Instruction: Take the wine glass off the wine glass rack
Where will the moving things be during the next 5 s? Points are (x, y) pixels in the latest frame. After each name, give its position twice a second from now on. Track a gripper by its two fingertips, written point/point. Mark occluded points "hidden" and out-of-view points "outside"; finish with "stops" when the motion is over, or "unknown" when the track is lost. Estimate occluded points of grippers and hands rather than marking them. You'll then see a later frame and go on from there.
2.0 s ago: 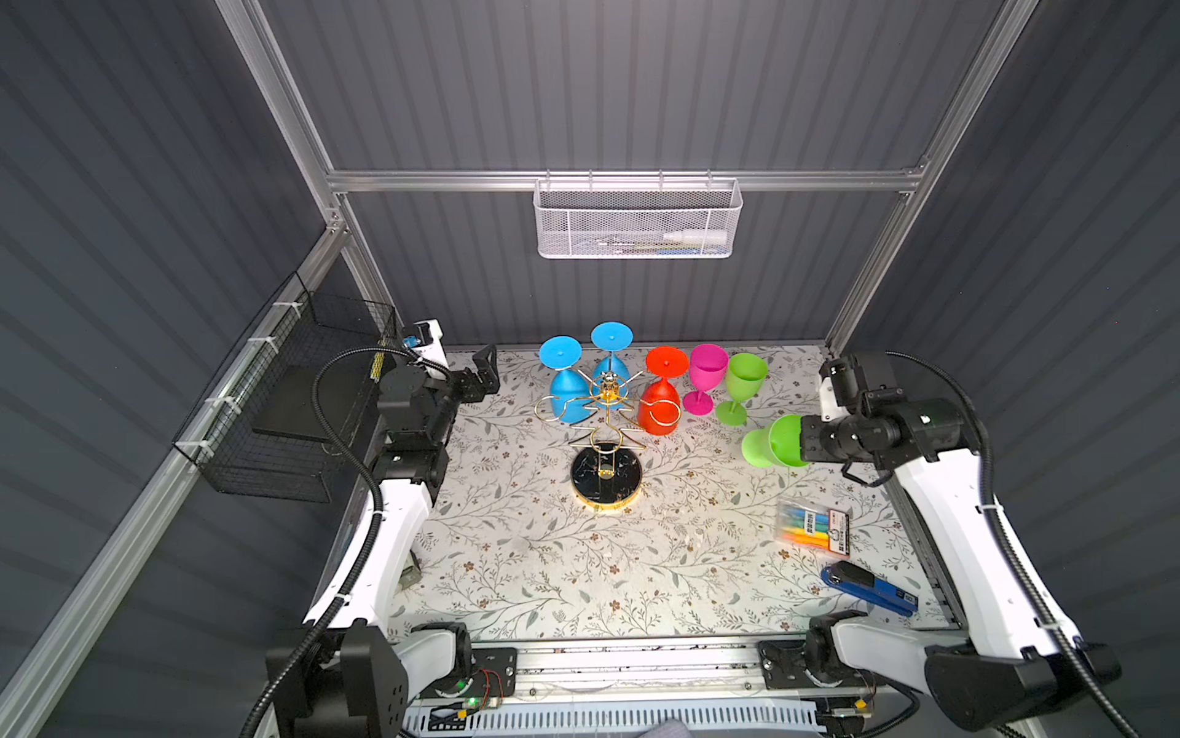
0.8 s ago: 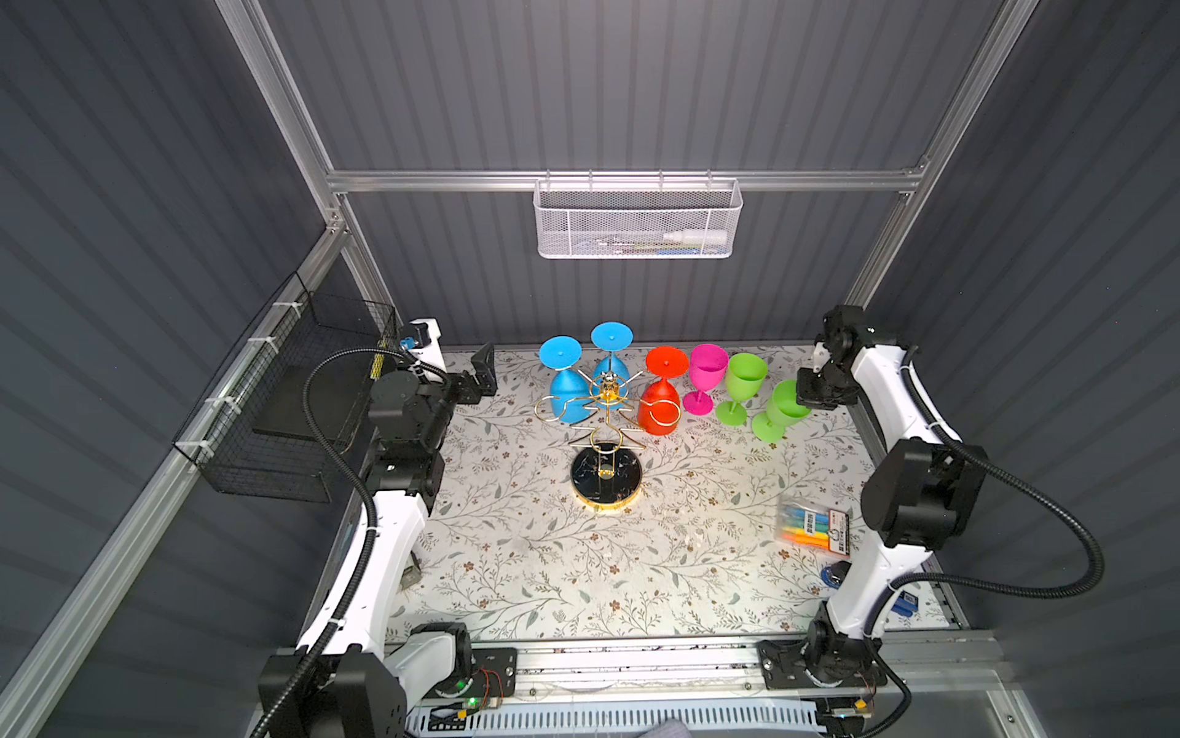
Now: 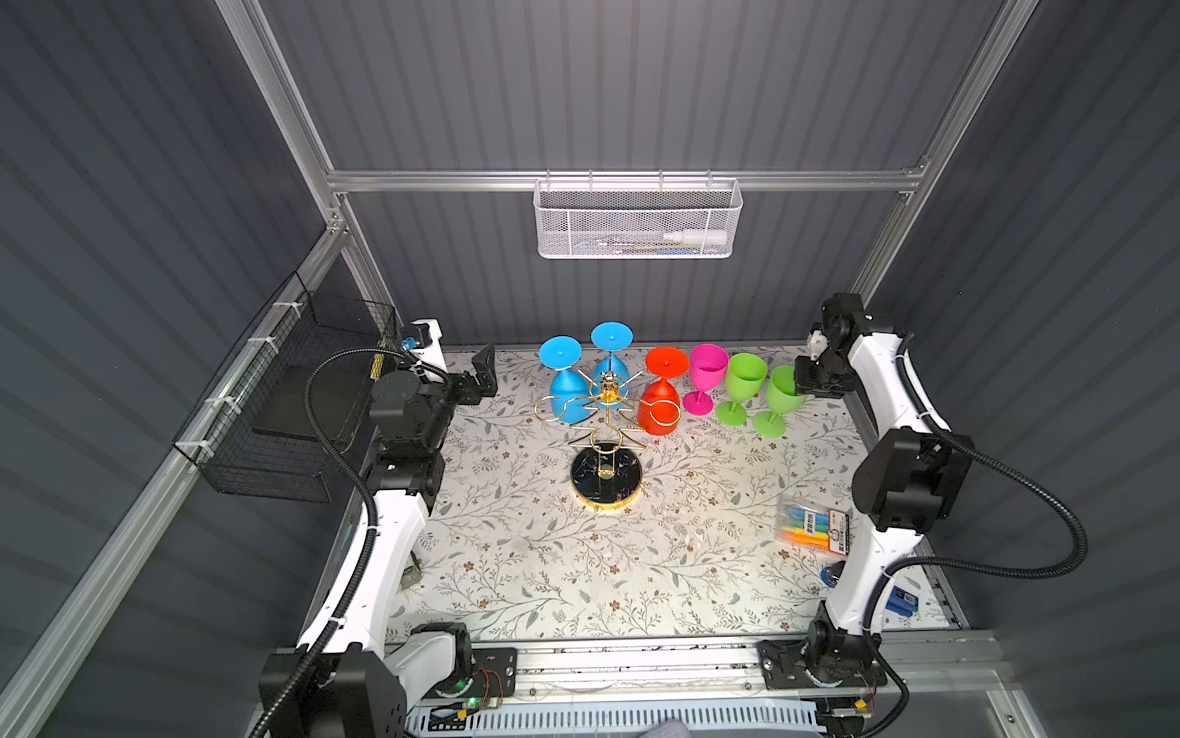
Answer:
blue wine glass: (568, 384) (568, 384) (568, 384) (568, 384) (568, 384) (566, 384) (570, 381) (562, 371) (561, 362) stops
robot's left gripper: (441, 347)/(492, 346) (445, 358)/(492, 352) (494, 354)/(521, 343) (522, 359)/(534, 349) (539, 355)/(548, 347) (548, 353)/(554, 349) (550, 354)/(552, 352) (550, 349)/(551, 348) stops
robot's right gripper: (797, 390)/(815, 392) (803, 365)/(834, 372) (780, 385)/(806, 392) (758, 404)/(779, 407) (747, 407)/(768, 409) stops

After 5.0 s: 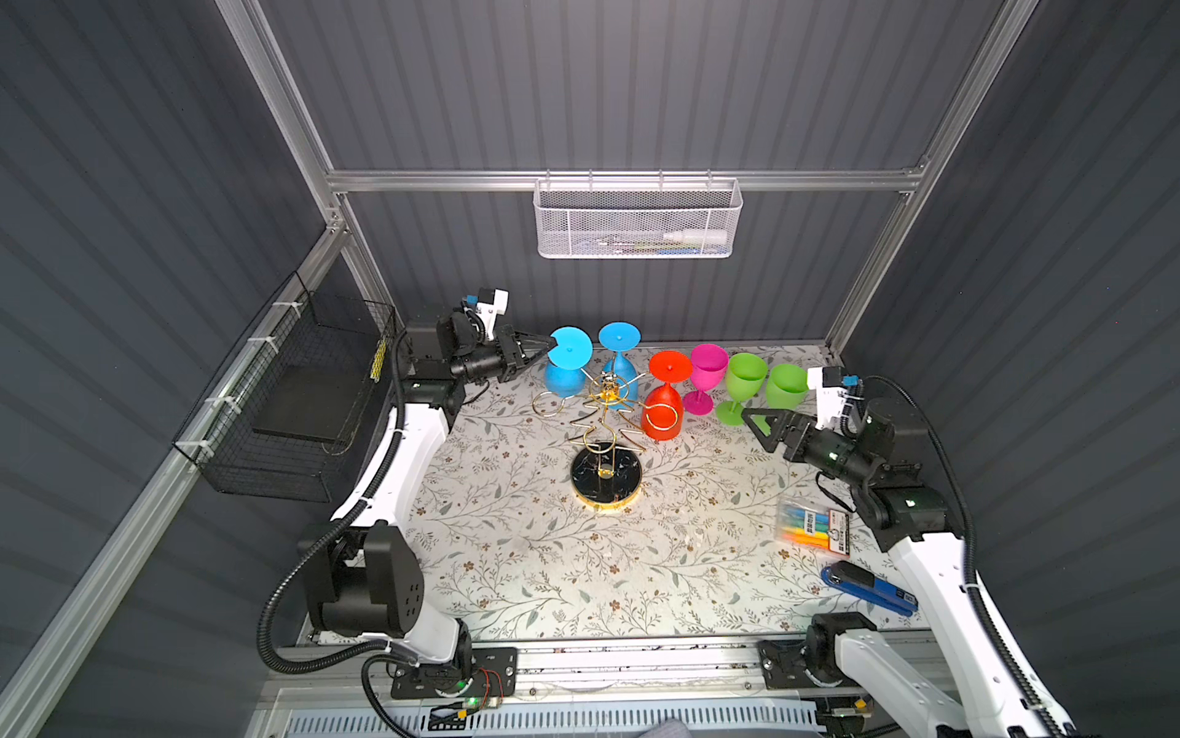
blue wine glass: (568, 362) (575, 365) (575, 373) (575, 369) (575, 358) (552, 330) (544, 299) (547, 273) (618, 298) (644, 317) (647, 320)
robot's left gripper: (556, 343)/(556, 342) (566, 346)/(566, 345) (567, 354)/(567, 353) (567, 350)/(568, 350) (568, 340)/(568, 340) (544, 313)/(545, 312) (510, 274)/(510, 273) (511, 259)/(511, 259) (578, 279)/(578, 279) (603, 293)/(603, 292) (604, 296)/(604, 295)
robot's right gripper: (744, 413)/(766, 415) (743, 413)/(765, 415) (742, 415)/(765, 417) (743, 415)/(766, 417) (744, 415)/(766, 417) (744, 417)/(767, 419) (750, 404)/(774, 403) (733, 383)/(762, 369) (693, 375)/(728, 342) (661, 364)/(699, 321) (647, 348)/(688, 305)

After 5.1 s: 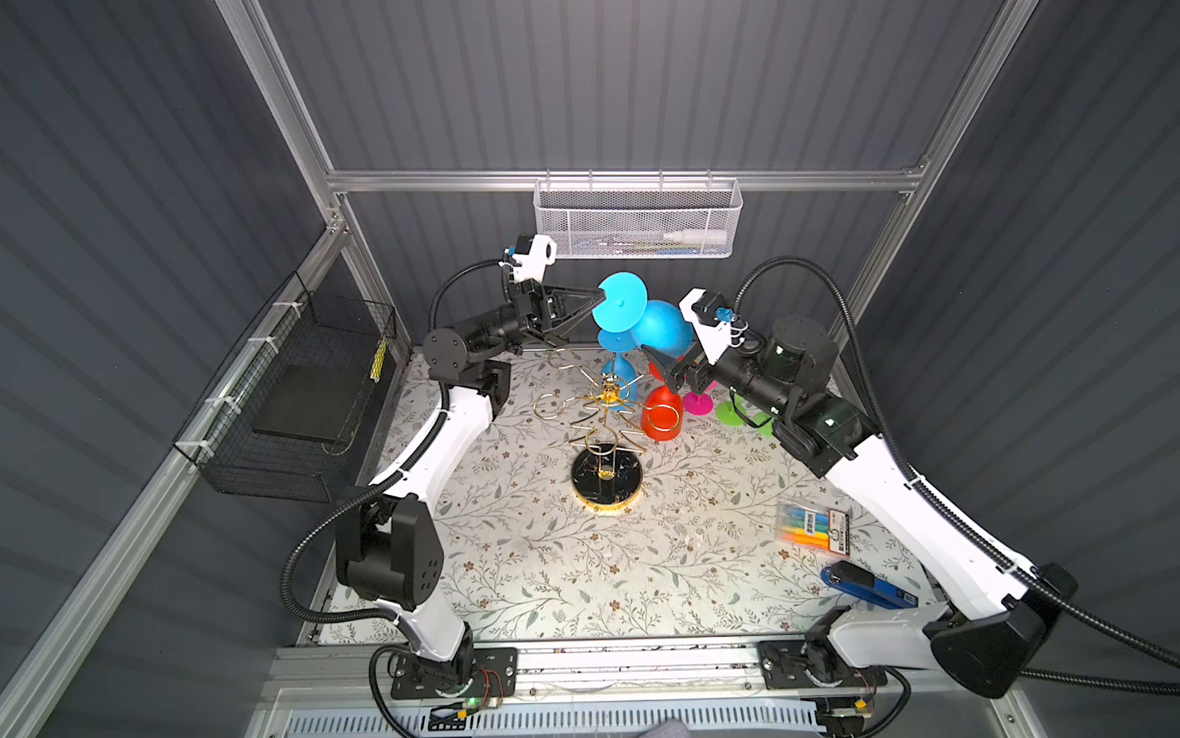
blue wine glass: (647, 319) (642, 317) (640, 319) (680, 332) (707, 369) (701, 378) (683, 380) (667, 386) stops
robot's left gripper: (604, 296)/(603, 296) (604, 297)/(603, 297) (604, 297)/(603, 297) (611, 296)/(598, 286) (582, 289)/(596, 302) (589, 319)/(607, 346) (611, 325)/(626, 355) (620, 323)/(634, 350) (626, 321)/(638, 345) (633, 327)/(638, 336) (631, 330)/(632, 332)
robot's right gripper: (645, 345)/(685, 302) (629, 342)/(667, 300) (628, 344)/(659, 308) (659, 359)/(693, 326) (687, 402)/(719, 380) (679, 404)/(710, 387) (662, 401)/(691, 384) (647, 406)/(674, 389) (640, 406)/(666, 389) (640, 405)/(666, 388) (646, 399)/(678, 382)

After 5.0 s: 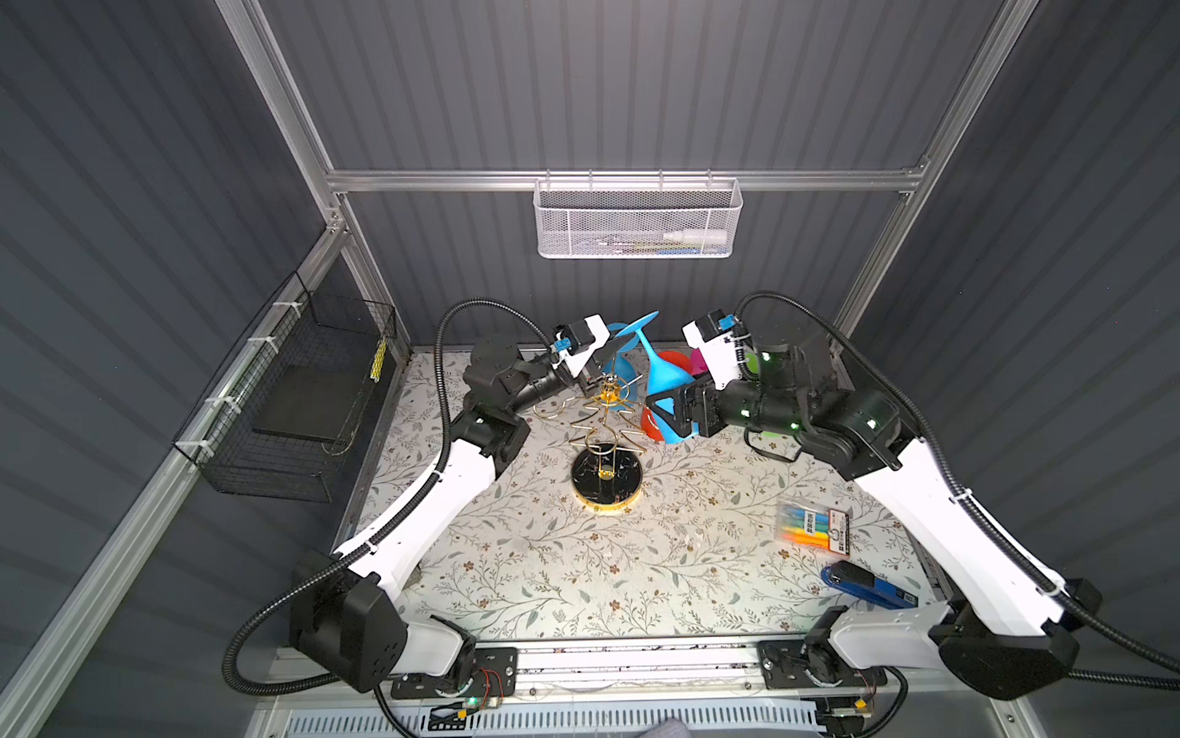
blue wine glass: (664, 382) (663, 364) (662, 351) (662, 351) (662, 352) (668, 351) (776, 371) (790, 435) (802, 452) (832, 441) (826, 421)
robot's left gripper: (631, 330)/(632, 332) (607, 325)/(608, 326) (604, 332)/(606, 333) (605, 333)/(607, 333) (606, 335)/(607, 336) (593, 329)/(612, 341) (530, 321)/(578, 336) (467, 358)/(514, 359) (460, 365)/(509, 365) (453, 368)/(505, 367) (450, 368)/(503, 367)
robot's right gripper: (646, 399)/(678, 382) (691, 384)/(725, 364) (746, 385)/(774, 373) (700, 356)/(724, 350) (697, 349)/(702, 347) (701, 348)/(701, 348) (814, 370)/(814, 370) (816, 437)/(816, 437) (829, 446)/(830, 446) (861, 435)/(861, 435) (855, 415)/(856, 415)

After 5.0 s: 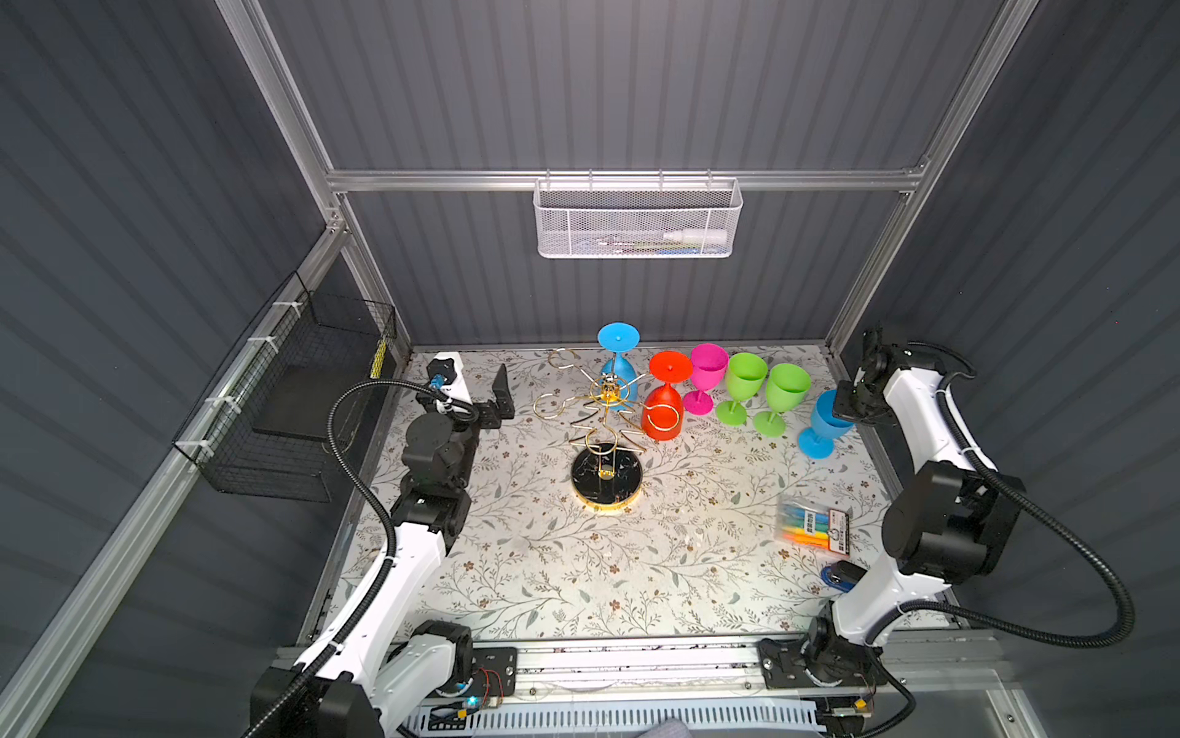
blue wine glass: (619, 367) (619, 367) (619, 367) (619, 367) (619, 367) (619, 367) (619, 367) (619, 367) (618, 367) (605, 343) (610, 346)
robot's left gripper: (450, 368)/(503, 367) (449, 369)/(502, 367) (449, 371)/(501, 369) (485, 303)/(523, 306) (557, 305)/(574, 303) (586, 316)/(603, 313) (594, 324)/(609, 321) (599, 333)/(612, 330) (604, 331)/(608, 330) (607, 320)/(608, 320) (612, 324)/(613, 323)
robot's right gripper: (855, 415)/(856, 415) (847, 406)/(852, 407) (845, 377)/(877, 387) (833, 393)/(869, 407) (758, 418)/(792, 421) (718, 438)/(750, 437) (706, 442)/(738, 440) stops

